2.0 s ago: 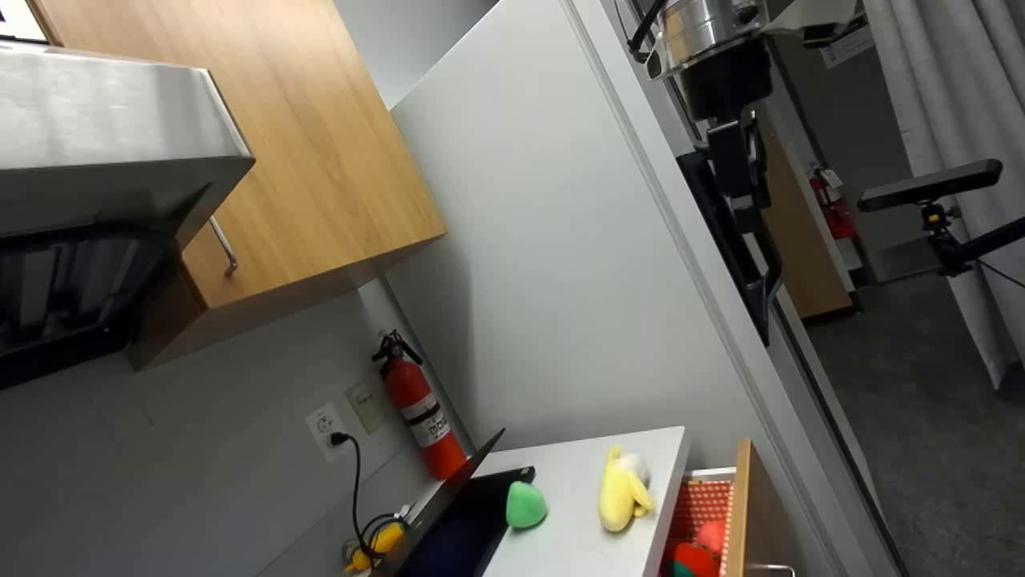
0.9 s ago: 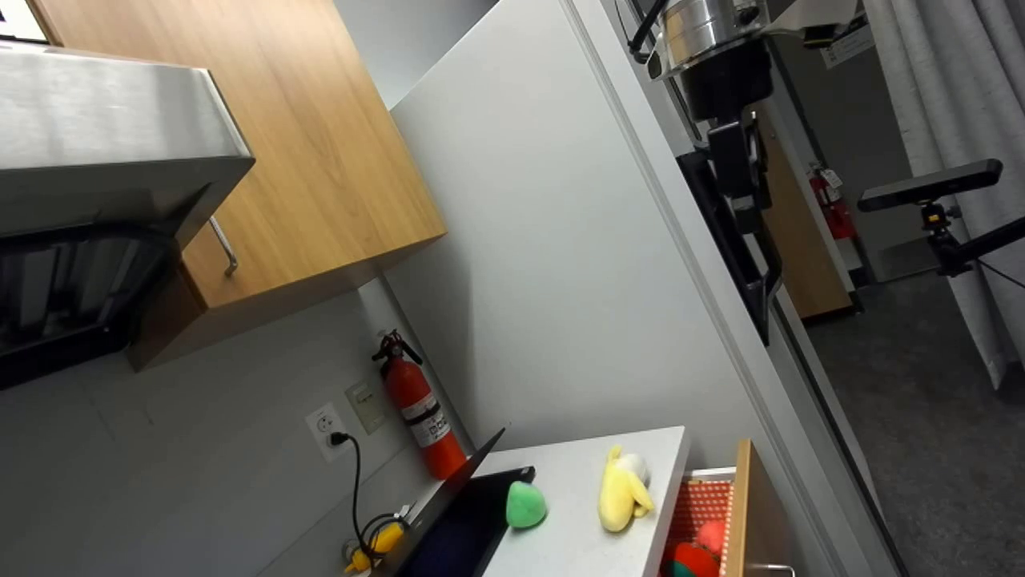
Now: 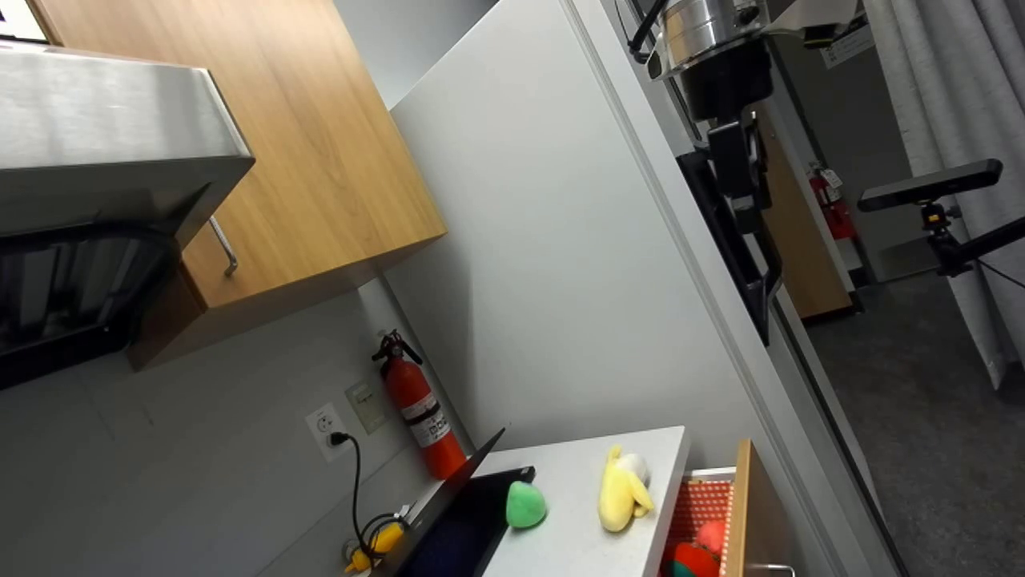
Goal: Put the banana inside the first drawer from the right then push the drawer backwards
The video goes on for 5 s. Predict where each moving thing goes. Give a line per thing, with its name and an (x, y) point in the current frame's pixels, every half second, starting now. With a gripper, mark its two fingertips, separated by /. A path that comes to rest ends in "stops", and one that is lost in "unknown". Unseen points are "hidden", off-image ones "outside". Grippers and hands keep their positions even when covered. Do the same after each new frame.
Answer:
gripper: (761, 207)/(751, 230) (762, 209)/(753, 231) (780, 234)/(774, 260) (811, 286)/(813, 318) (850, 357)/(862, 391) (853, 431)/(857, 442) (817, 460)/(817, 460) (779, 458)/(779, 459) (744, 463)/(744, 463) (732, 473)/(732, 474) (726, 478)/(726, 479)

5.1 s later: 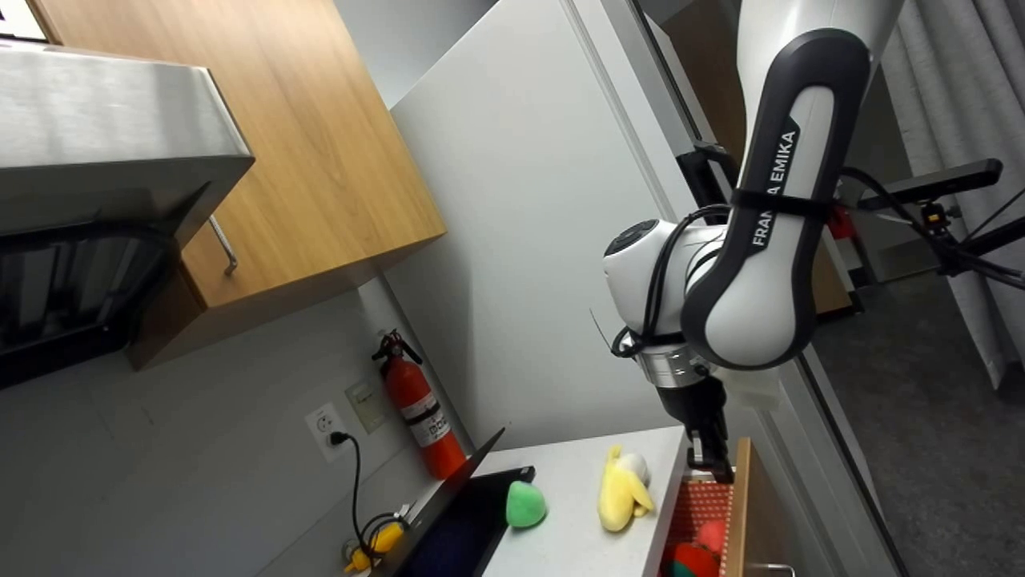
yellow plush banana: (623, 489) (623, 489) (623, 489) (623, 489) (623, 489) (623, 489) (623, 489) (608, 494) (596, 496) (611, 485) (638, 480)
gripper: (725, 478)/(725, 479) (724, 478)/(724, 479) (724, 478)/(724, 478) (691, 450)/(687, 471) (673, 420)/(665, 463) (631, 433)/(618, 477) (636, 470)/(622, 517) (628, 486)/(618, 517) (611, 495)/(610, 498) (626, 482)/(625, 483) (653, 477)/(653, 478)

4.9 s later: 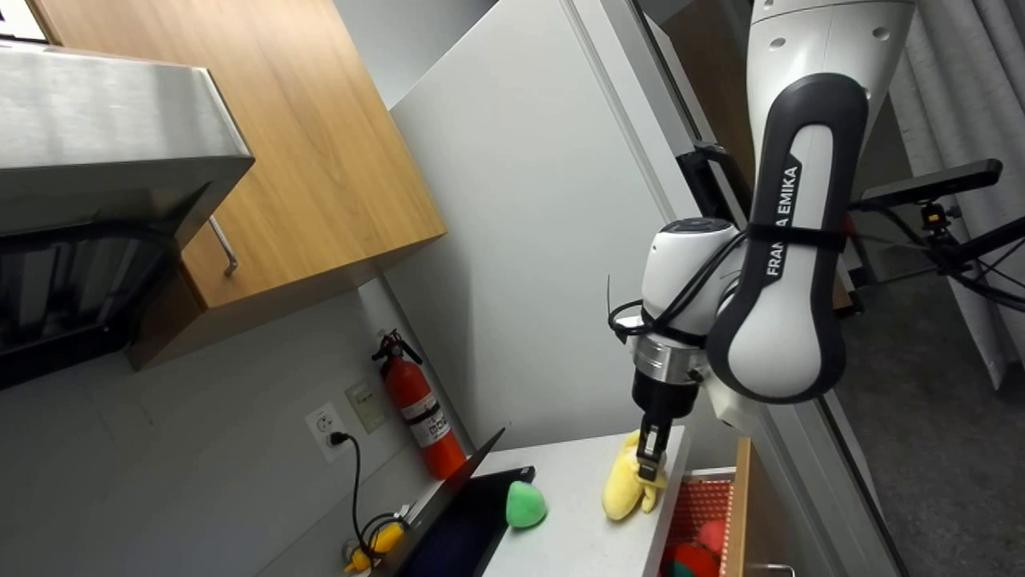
yellow plush banana: (633, 478) (652, 486) (676, 496) (693, 497) (702, 492) (702, 515) (702, 525) stops
gripper: (647, 475)/(646, 476) (665, 483)/(665, 485) (695, 488)/(695, 490) (717, 494)/(717, 496) (722, 479)/(722, 480) (716, 486)/(720, 511) (706, 465)/(711, 516) (702, 444)/(706, 492) (712, 422)/(718, 469) (749, 428)/(760, 479) (811, 461)/(825, 508)

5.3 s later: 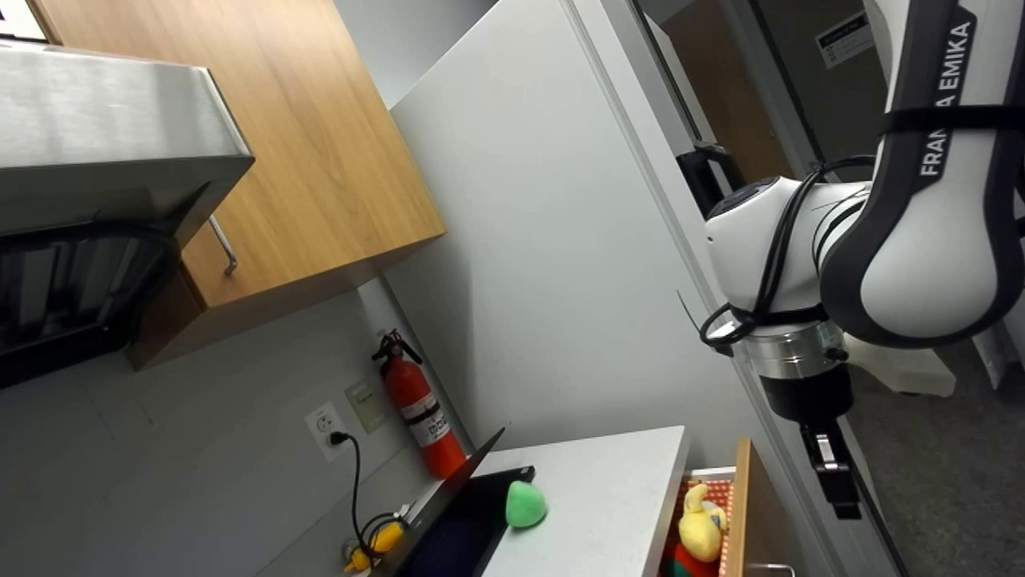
yellow plush banana: (702, 524) (702, 524) (702, 524) (702, 524) (702, 524) (697, 524) (688, 525) (678, 527) stops
wooden drawer with red checkered liner: (727, 524) (727, 524) (727, 524) (727, 524) (727, 524) (722, 525) (706, 527) (685, 529) (685, 529) (691, 528) (700, 527)
gripper: (838, 484)/(848, 515) (869, 526)/(869, 527) (851, 537)/(851, 538) (817, 536)/(817, 537) (801, 541)/(801, 541) (778, 539)/(778, 539) (733, 534)/(733, 535) (710, 532)/(710, 533) (710, 532)/(710, 533) (714, 523)/(714, 523) (725, 484)/(725, 485)

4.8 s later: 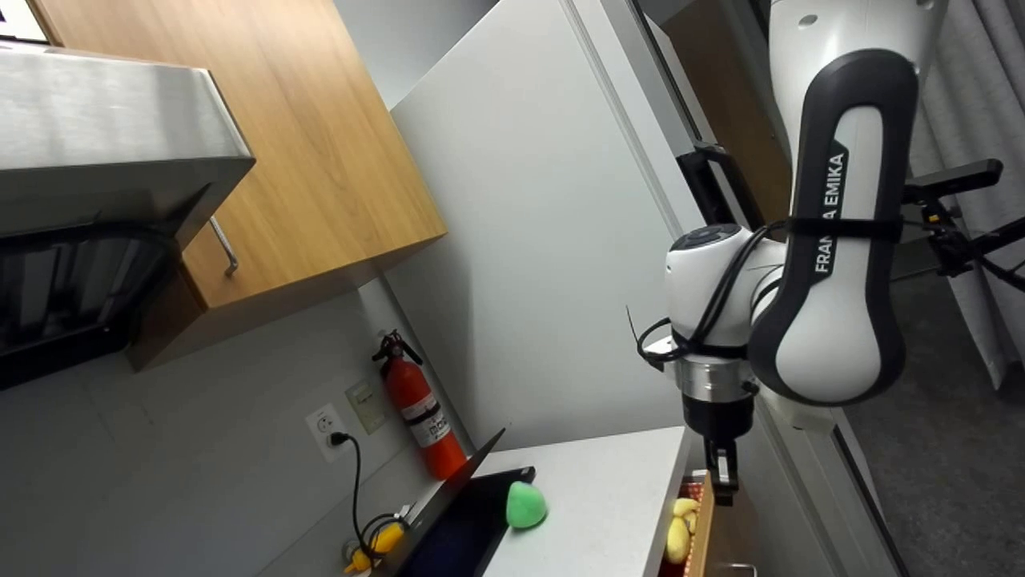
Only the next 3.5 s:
gripper: (723, 501)/(723, 502) (725, 459)/(725, 460) (710, 417)/(710, 419) (709, 392)/(712, 409) (710, 392)/(713, 410) (718, 360)/(726, 398) (765, 309)/(784, 347) (771, 301)/(791, 337)

